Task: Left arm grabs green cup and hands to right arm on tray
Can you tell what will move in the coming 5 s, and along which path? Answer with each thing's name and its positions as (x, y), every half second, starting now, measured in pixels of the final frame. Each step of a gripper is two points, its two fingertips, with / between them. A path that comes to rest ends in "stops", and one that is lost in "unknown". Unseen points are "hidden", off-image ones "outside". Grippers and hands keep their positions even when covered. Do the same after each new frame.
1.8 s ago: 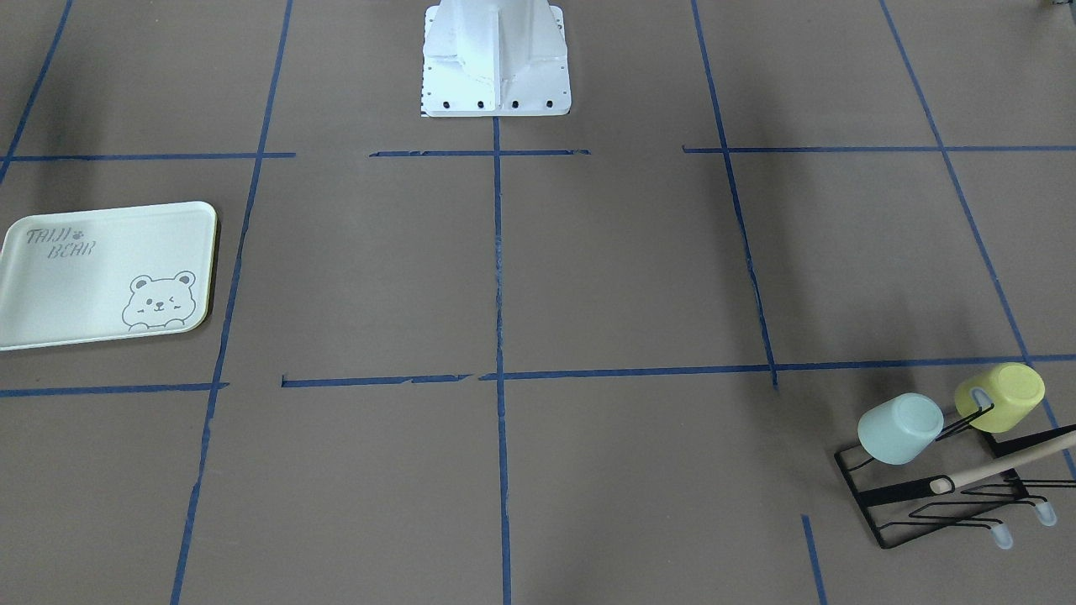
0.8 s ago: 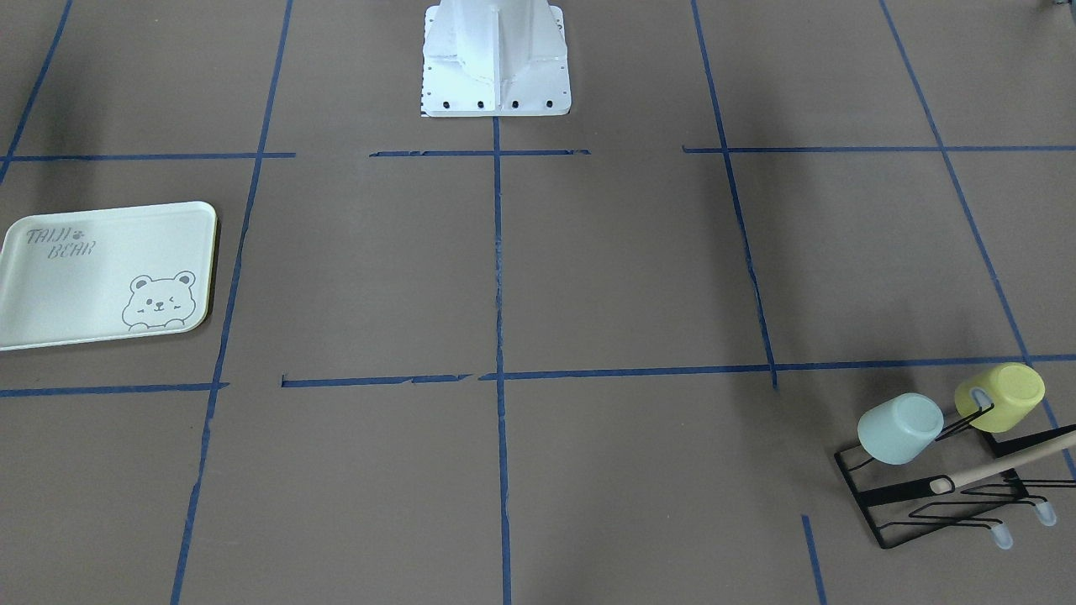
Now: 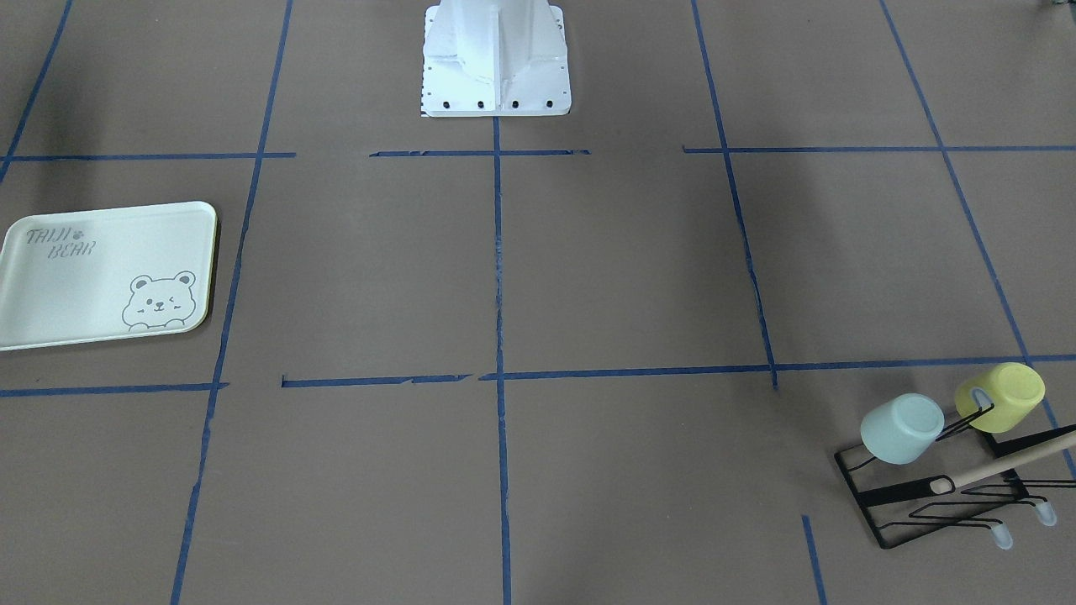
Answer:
robot's left gripper: outside outside/(1013, 263) (994, 324)/(925, 327) (965, 360)/(895, 371) (966, 386)/(894, 402) (964, 406)/(892, 421) (955, 414)/(884, 430) (948, 415)/(879, 431) (934, 416)/(866, 430) stops

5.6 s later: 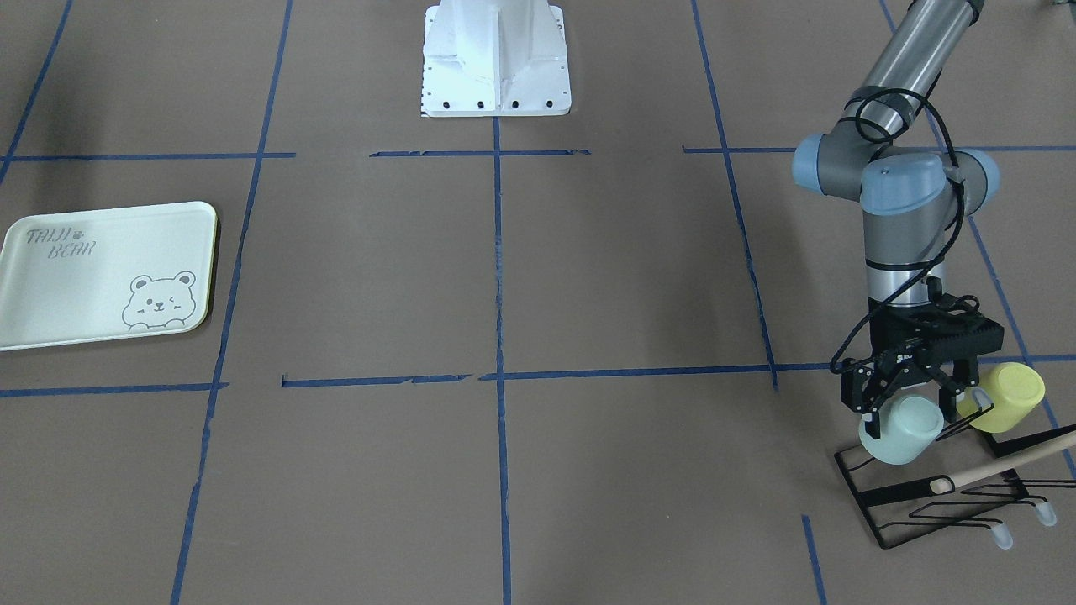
pale green cup: (901, 429) (901, 429) (913, 425) (926, 422) (933, 416) (853, 381) (773, 345) (693, 310) (624, 246) (555, 182) (512, 128)
robot's left gripper: (946, 420)/(877, 435) (948, 422)/(881, 436) (942, 429)/(893, 440) (960, 431)/(909, 442) (984, 412)/(929, 421) (992, 379)/(935, 387) (880, 364)/(836, 371) (725, 312)/(694, 312) (612, 239)/(591, 228) (548, 179)/(530, 157) (525, 147)/(513, 122)
robot's right gripper: outside outside outside outside outside outside outside (15, 202)/outside (101, 168)/(65, 201) (184, 101)/(170, 152) (278, 54)/(281, 116)

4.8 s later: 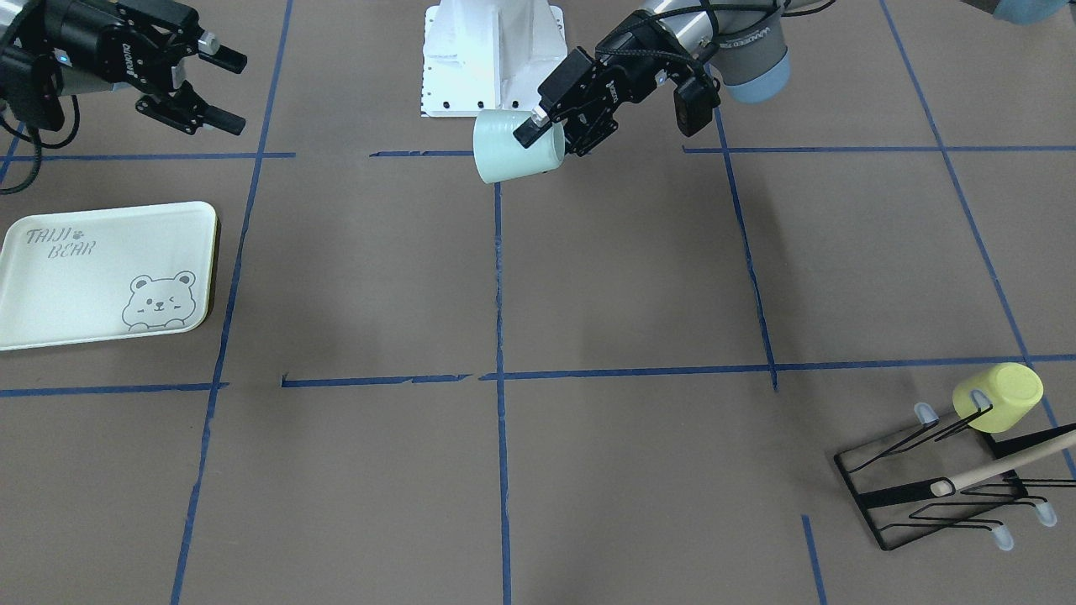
pale green cup: (516, 146) (506, 104) (502, 97) (499, 95) (497, 93) (489, 85) (482, 80) stops
robot's left gripper: (537, 165)/(520, 141) (518, 127)/(511, 99) (521, 139)/(517, 111) (515, 135)/(512, 108) (508, 125)/(504, 98) (496, 111)/(492, 84) (490, 109)/(486, 83) (486, 106)/(482, 79) stops
robot's right gripper: (242, 72)/(239, 130) (311, 39)/(318, 102) (362, 22)/(371, 84) (423, 31)/(427, 86) (448, 38)/(450, 92) (455, 35)/(456, 90) (458, 31)/(459, 87) (461, 33)/(462, 85) (468, 46)/(468, 78) (470, 52)/(470, 76) (472, 58)/(472, 74)

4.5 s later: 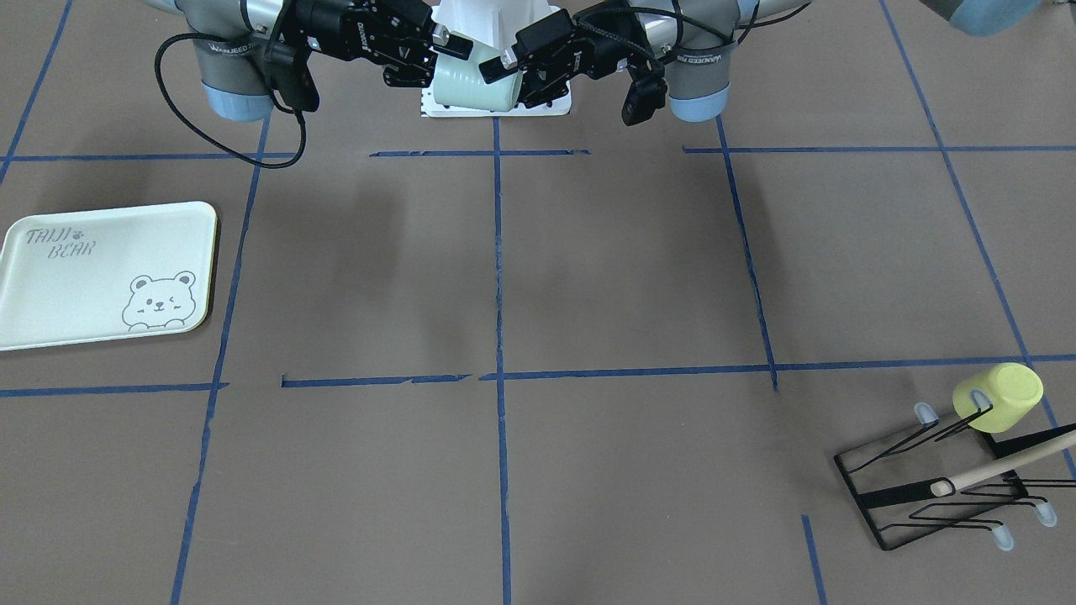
pale green cup: (474, 76) (474, 79) (474, 82) (475, 82) (475, 79) (406, 131) (321, 195) (236, 259) (113, 250) (47, 237) (19, 233)
robot's left gripper: (486, 102)/(482, 75) (486, 102)/(482, 75) (495, 108)/(490, 68) (502, 124)/(495, 86) (523, 158)/(516, 122) (577, 233)/(558, 209) (712, 286)/(672, 278) (902, 284)/(853, 273) (1019, 264)/(957, 251) outside/(1056, 208) outside
robot's right gripper: (470, 52)/(470, 76) (472, 58)/(472, 74) (471, 66)/(471, 70) (472, 63)/(472, 66) (472, 61)/(472, 63) (455, 111)/(455, 113) (379, 203)/(377, 204) (266, 251)/(263, 252) (127, 241)/(124, 241) (46, 228)/(43, 229) (18, 216)/(15, 216)

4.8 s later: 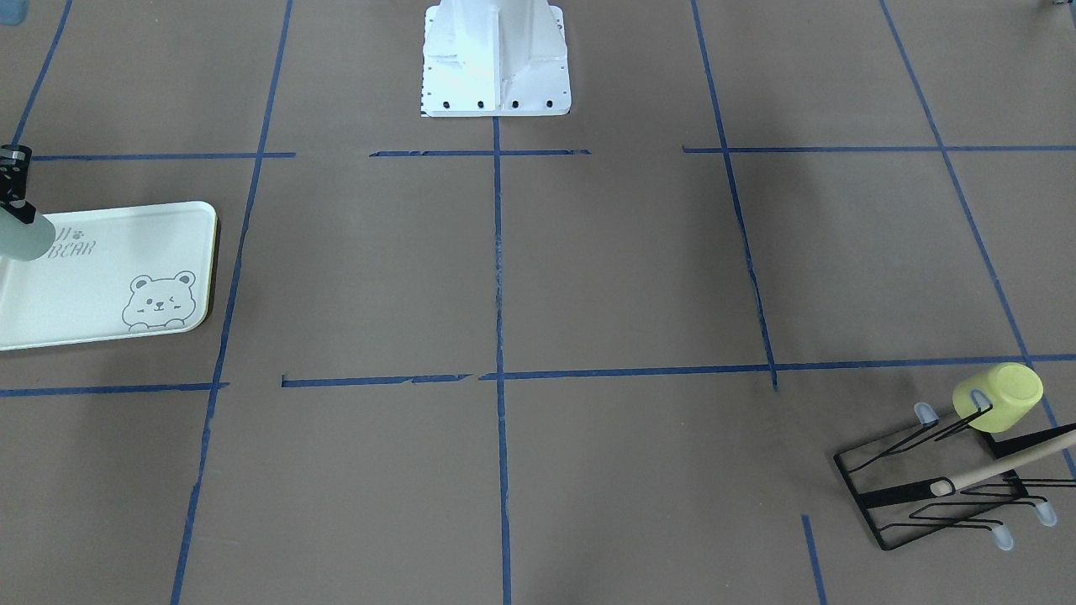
pale green cup: (10, 230) (29, 237) (48, 243) (67, 250) (76, 255) (83, 261) stops
robot's right gripper: (27, 220)/(23, 221) (11, 216)/(8, 216) (47, 244)/(44, 245) (96, 251)/(93, 251) (108, 266)/(105, 266) (119, 271)/(98, 271) (111, 258)/(43, 261) outside outside stops

